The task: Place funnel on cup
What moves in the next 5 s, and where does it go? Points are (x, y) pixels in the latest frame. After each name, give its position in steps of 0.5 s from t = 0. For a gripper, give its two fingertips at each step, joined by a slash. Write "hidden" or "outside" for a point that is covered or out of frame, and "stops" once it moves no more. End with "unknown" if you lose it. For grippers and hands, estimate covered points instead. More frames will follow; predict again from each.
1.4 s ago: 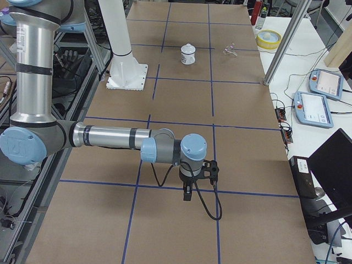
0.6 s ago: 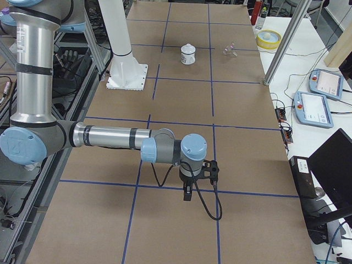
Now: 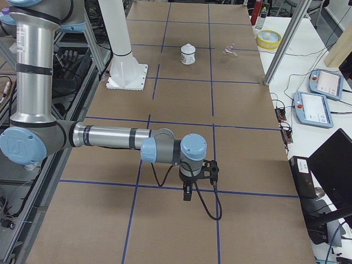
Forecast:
white round lid with knob: (188, 48) (188, 48) (188, 48) (188, 48) (188, 48) (188, 48) (188, 48) (188, 48) (188, 46) (185, 32) (182, 29)
robot's left gripper: outside (211, 5)/(211, 7) (203, 25)/(204, 28) (193, 38)/(195, 44) (188, 43)/(190, 49) (188, 44)/(190, 50) (187, 45)/(189, 50) (187, 46)/(188, 49) (187, 45)/(188, 47) (188, 29)/(189, 31) (180, 22)/(180, 24)

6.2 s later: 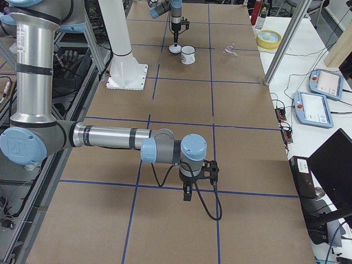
clear glass funnel: (230, 50) (230, 50) (230, 50) (230, 50) (230, 50) (230, 50) (230, 49) (233, 44) (236, 39) (225, 35) (204, 32)
robot's left gripper: (175, 46)/(175, 48) (175, 46)/(175, 49) (185, 36)/(187, 40) (201, 31)/(208, 31) (218, 41)/(225, 37) (225, 47)/(233, 44) (228, 50)/(235, 46) (234, 46)/(235, 45) (239, 37)/(239, 37) (235, 29)/(235, 29) (216, 22)/(216, 22)

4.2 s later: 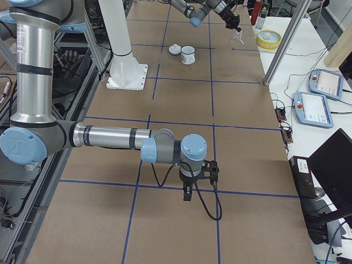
clear glass funnel: (238, 37) (216, 34) (195, 31) (185, 32) (186, 39) (187, 46) stops
robot's left gripper: (239, 33)/(239, 33) (229, 25)/(229, 25) (203, 25)/(203, 25) (188, 36)/(188, 36) (190, 43)/(191, 43) (194, 50)/(194, 50) (192, 52)/(192, 52) (191, 53)/(191, 53) (190, 53)/(191, 53) (190, 51)/(192, 54) (196, 31)/(199, 36)

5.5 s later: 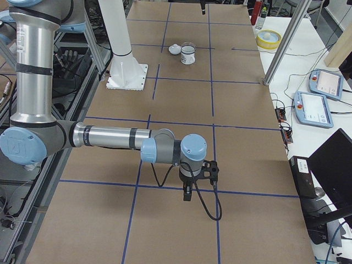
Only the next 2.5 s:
robot's left gripper: (203, 11)/(203, 16) outside outside stops

